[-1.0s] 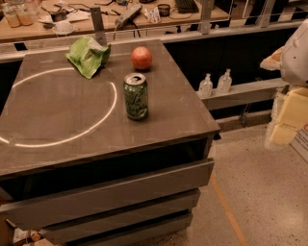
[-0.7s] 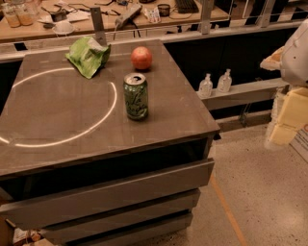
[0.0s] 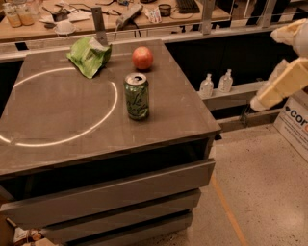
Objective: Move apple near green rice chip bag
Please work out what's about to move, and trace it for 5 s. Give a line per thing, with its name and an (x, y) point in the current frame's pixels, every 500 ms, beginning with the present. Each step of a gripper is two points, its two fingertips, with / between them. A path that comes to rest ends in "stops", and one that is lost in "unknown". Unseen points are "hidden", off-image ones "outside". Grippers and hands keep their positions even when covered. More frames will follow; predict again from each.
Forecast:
red apple: (141, 58) (141, 58) (141, 58) (141, 58) (141, 58) (141, 58) (141, 58) (141, 58) (141, 58) (139, 58) (128, 54)
robot gripper: (255, 105)/(273, 35) (226, 62)/(259, 8) (210, 51)/(245, 7) (202, 55)/(240, 13) (188, 62)/(222, 24) (173, 71)/(199, 37) (157, 79)/(175, 49) (143, 78)/(163, 48) (134, 74)/(155, 45) (129, 68)/(143, 48) (121, 60)/(131, 45)

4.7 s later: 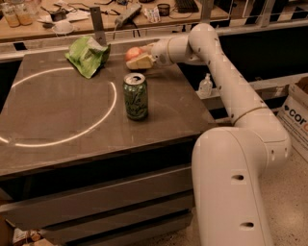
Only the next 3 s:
red apple: (136, 58) (125, 51) (120, 52) (118, 58) (116, 63) stops
robot gripper: (128, 65)/(138, 49) (118, 58)/(127, 43) (113, 59)/(122, 44) (111, 65)/(120, 50) (109, 71)/(118, 56) (110, 72)/(122, 53) (113, 74)/(134, 47)

